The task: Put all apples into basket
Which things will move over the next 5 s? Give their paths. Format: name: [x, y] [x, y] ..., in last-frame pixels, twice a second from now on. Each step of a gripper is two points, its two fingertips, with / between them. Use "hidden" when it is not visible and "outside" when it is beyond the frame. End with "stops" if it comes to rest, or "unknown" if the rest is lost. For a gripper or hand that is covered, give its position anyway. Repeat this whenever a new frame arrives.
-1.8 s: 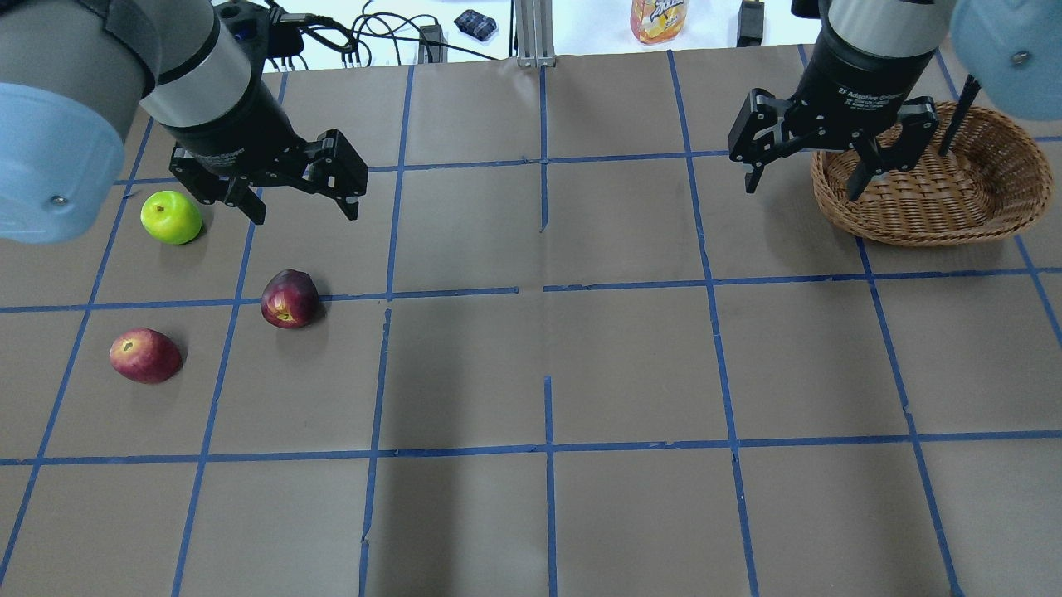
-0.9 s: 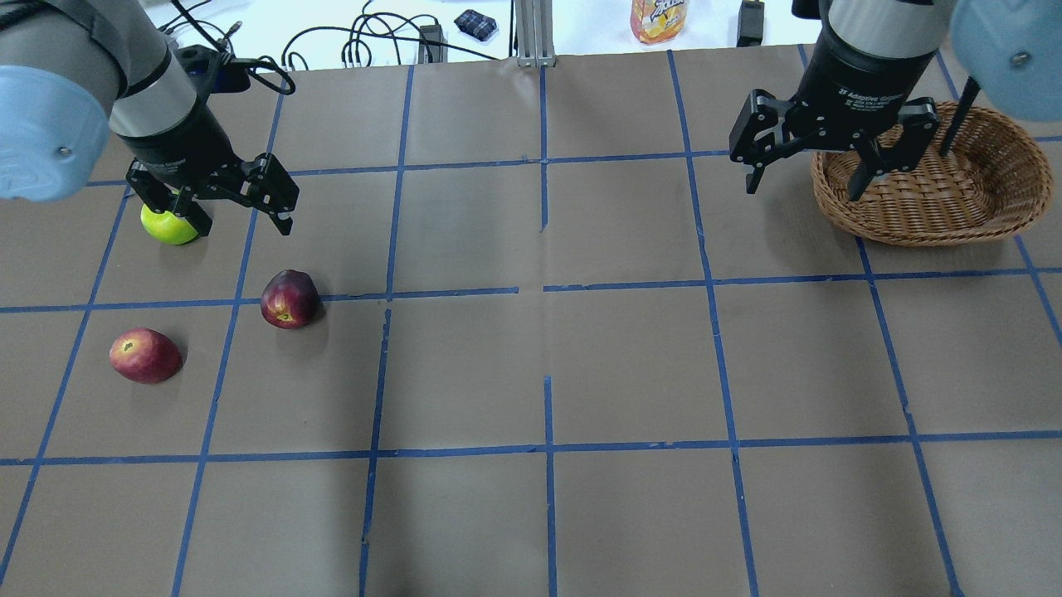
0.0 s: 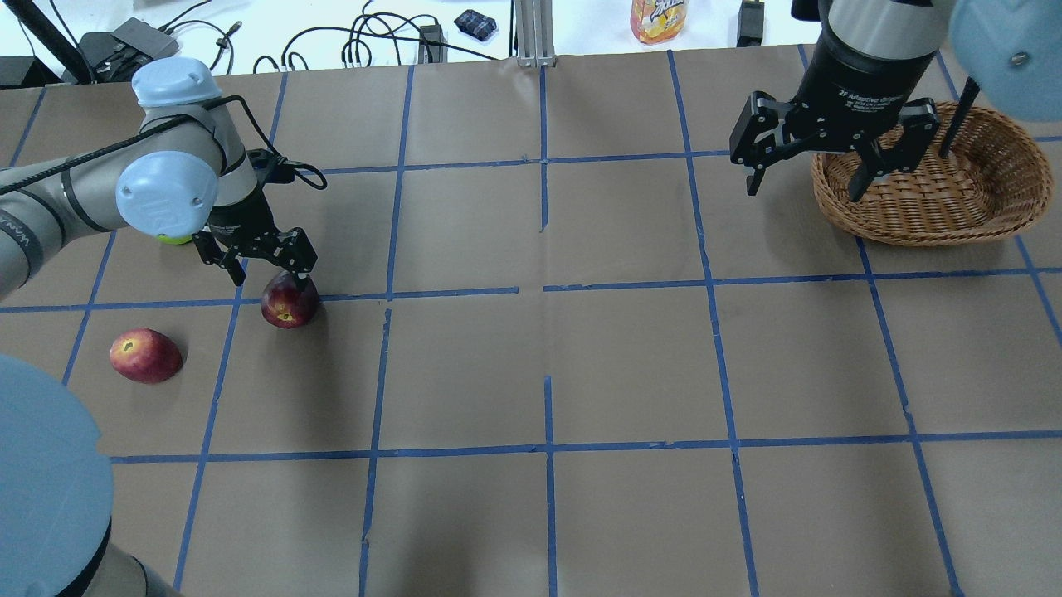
dark red apple: [290, 298] [286, 301] [335, 292] [392, 281] [484, 282] [526, 281] stops
robot's left gripper: [242, 283]/[300, 287] [256, 299]/[310, 302] [261, 300]/[309, 303] [332, 280]/[383, 272] [465, 286]/[516, 276] [504, 294]/[555, 285] [480, 249]/[541, 237] [342, 215]/[406, 204] [165, 249]/[230, 250] [83, 294]/[139, 300] [95, 341]/[148, 347]
robot's right gripper: [753, 190]/[847, 195] [754, 191]/[847, 196] [754, 190]/[847, 196] [754, 193]/[847, 198] [754, 202]/[847, 208] [753, 204]/[845, 209] [747, 207]/[837, 212] [683, 204]/[763, 209] [564, 220]/[632, 216] [516, 253]/[578, 250] [510, 267]/[569, 263]

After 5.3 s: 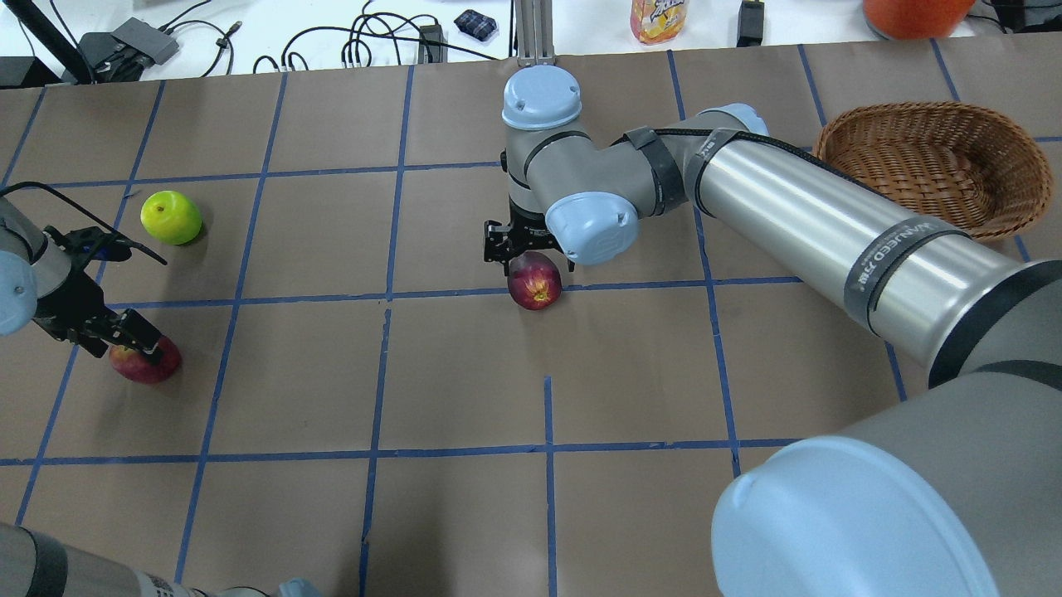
dark red apple: [534, 280] [582, 245] [629, 210] [676, 175] [861, 152] [972, 156] [987, 170] stops
red-yellow apple: [146, 355] [195, 336] [245, 317] [294, 298] [431, 258] [513, 259] [533, 276] stops
robot's left gripper: [104, 354]/[156, 359] [120, 358]/[164, 362] [145, 335]/[190, 340] [258, 306]/[308, 304] [411, 258]/[462, 254] [493, 268]/[541, 264] [506, 288]/[562, 283] [451, 244]/[511, 235] [292, 198]/[352, 193] [145, 193]/[200, 201] [124, 200]/[178, 214]
robot's right gripper: [510, 272]/[569, 269] [509, 288]/[566, 284] [513, 282]/[564, 279] [627, 185]/[683, 192] [835, 145]/[896, 155] [949, 157]/[1011, 161] [950, 171]/[1009, 174] [950, 173]/[1016, 174] [956, 169]/[1026, 170] [892, 141]/[962, 144] [682, 163]/[748, 167]

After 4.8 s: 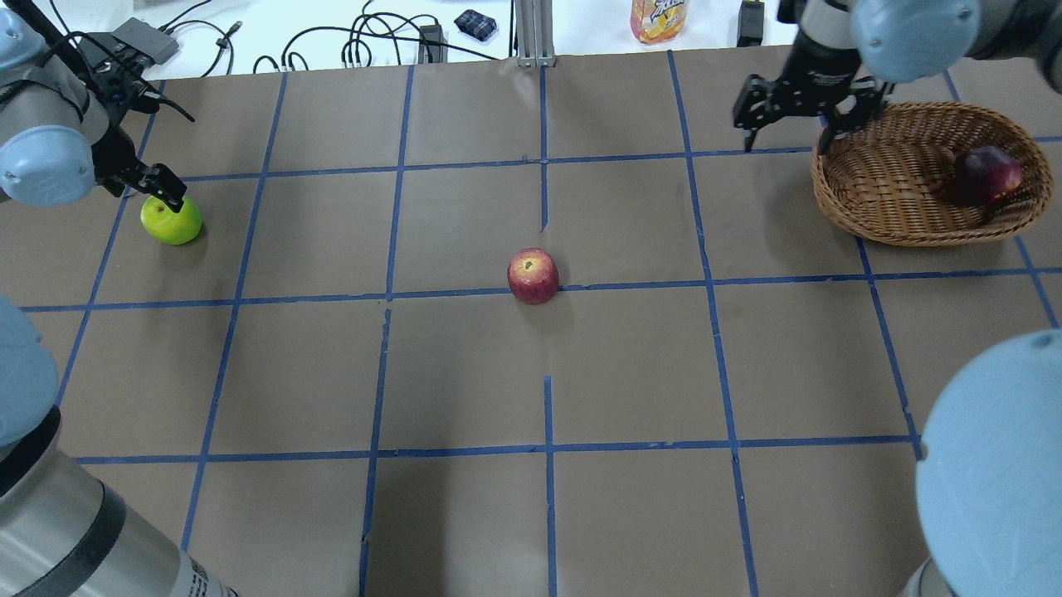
red-yellow apple: [533, 275] [533, 275] [533, 275] [529, 276] [528, 270] [600, 218] [802, 158] [913, 156] [941, 170] [935, 184] [933, 189]
green apple: [171, 217] [168, 216] [166, 215] [195, 201] [249, 197] [369, 220] [498, 258] [537, 282] stops
robot's left gripper: [121, 193]/[176, 207] [128, 212]/[180, 224] [143, 215]/[190, 225] [160, 195]/[204, 206] [225, 197]/[275, 204] [344, 224]/[400, 224] [481, 262]/[535, 261] [512, 296]/[569, 296] [507, 272]/[568, 271] [447, 245]/[525, 242] [341, 265]/[425, 264]
robot's right gripper: [753, 148]/[821, 151] [589, 192]/[652, 200] [525, 242]/[583, 253] [507, 268]/[563, 278] [499, 274]/[549, 283] [557, 220]/[607, 231] [780, 152]/[838, 159] [900, 158]/[956, 156] [913, 175]/[967, 171] [908, 186]/[962, 183] [914, 180]/[979, 176]

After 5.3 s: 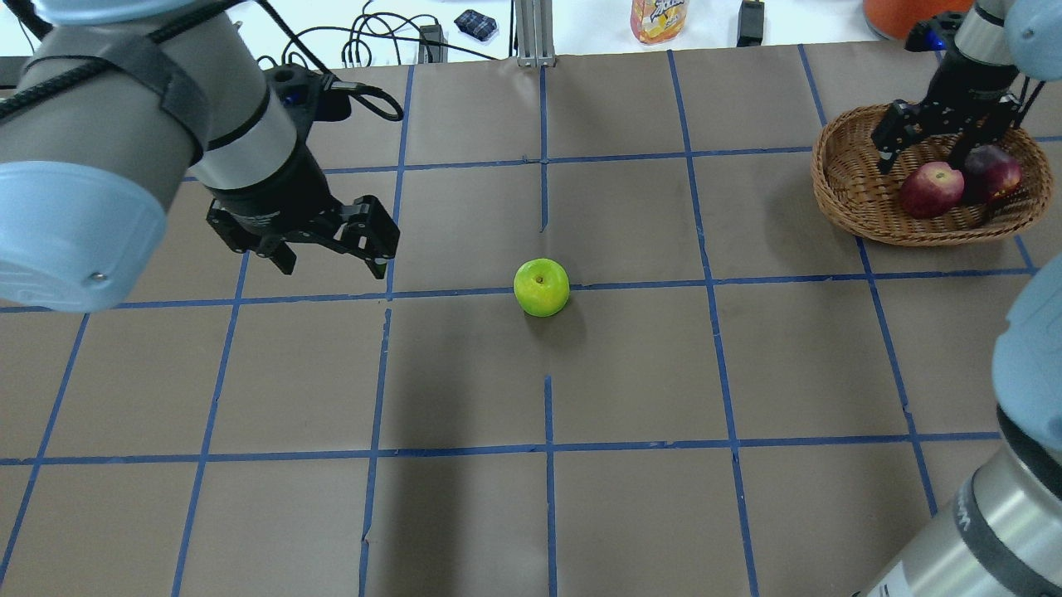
green apple: [541, 287] [541, 287] [541, 287] [541, 287] [539, 288] [539, 289] [542, 275] [611, 221] [761, 157] [886, 154] [884, 168]
robot's left gripper: [298, 268]/[381, 272] [235, 249]/[321, 251] [226, 237]/[313, 238] stops
robot's right gripper: [882, 171]/[947, 166] [690, 172]/[755, 176] [561, 211]/[622, 221] [522, 246]/[580, 256] [512, 263]/[568, 272] [513, 286]/[570, 293] [515, 285]/[569, 294] [556, 225]/[610, 237] [752, 148]/[815, 158] [855, 159]/[916, 161] [852, 174]/[908, 176]

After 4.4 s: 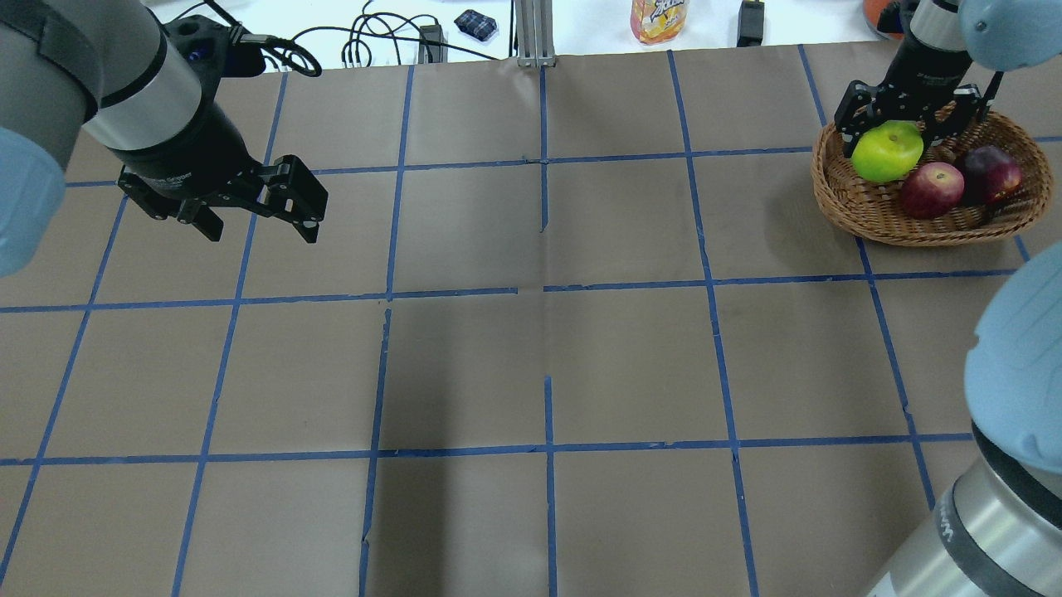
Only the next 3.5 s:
green apple: [886, 151] [884, 165] [883, 179] stops
robot's right gripper: [848, 153]/[911, 157] [853, 172]/[911, 173] [849, 182]/[905, 183] [863, 176]/[927, 175] [848, 147]/[921, 147] [764, 148]/[850, 147] [740, 207]/[828, 205] [750, 214]/[838, 212]

